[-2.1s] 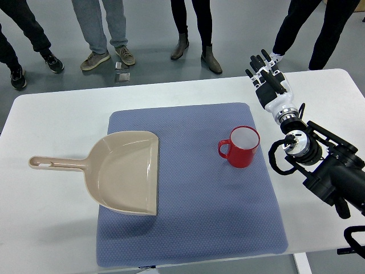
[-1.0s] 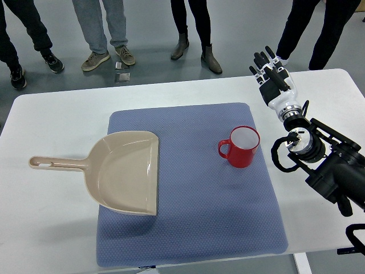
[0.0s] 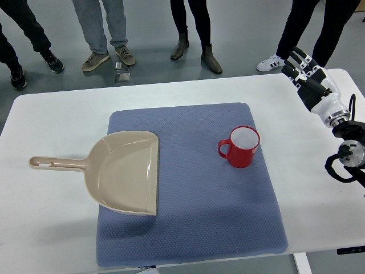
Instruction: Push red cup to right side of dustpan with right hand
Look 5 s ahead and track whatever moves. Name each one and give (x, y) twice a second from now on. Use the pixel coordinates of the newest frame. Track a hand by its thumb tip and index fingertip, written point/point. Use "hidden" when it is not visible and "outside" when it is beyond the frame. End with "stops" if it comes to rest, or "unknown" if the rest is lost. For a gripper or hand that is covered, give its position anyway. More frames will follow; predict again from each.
black and white robot hand: (298, 81)/(294, 48) (270, 102)/(270, 70) (248, 130)/(242, 91) (239, 151)/(229, 111) (237, 150)/(228, 110) (236, 150)/(228, 110) (235, 151)/(228, 111) (232, 153)/(227, 113) (229, 154)/(226, 115) (226, 151)/(226, 114) (223, 153)/(223, 117)

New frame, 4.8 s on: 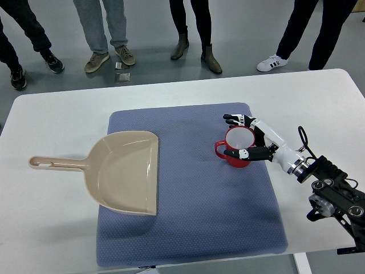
red cup: (237, 147) (236, 147) (237, 146) (236, 146) (232, 148) (224, 150) (216, 153) (205, 157) (195, 160) (189, 162) (188, 164)
black and white robot hand: (224, 152)/(224, 115) (222, 155)/(223, 120) (224, 150)/(226, 117) (224, 149)/(226, 116) (219, 151)/(222, 119) (211, 154)/(214, 122) (204, 157)/(206, 125) (193, 160)/(195, 128) (184, 163)/(186, 130) (180, 164)/(181, 131) (181, 165)/(181, 132)

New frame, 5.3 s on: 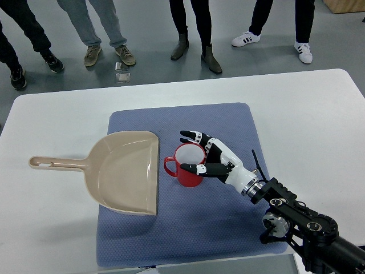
red cup: (188, 165) (185, 168) (183, 171) (179, 176) (176, 178) (173, 180) (168, 182) (167, 183) (169, 181) stops
black and white robot hand: (181, 166)/(180, 132) (178, 170)/(177, 136) (175, 174)/(173, 140) (172, 180)/(170, 147) (169, 183)/(166, 150) (165, 186)/(161, 150) (161, 189)/(155, 151) (159, 189)/(152, 151) (159, 184)/(153, 146) (162, 171)/(157, 133) (188, 138)/(185, 103)

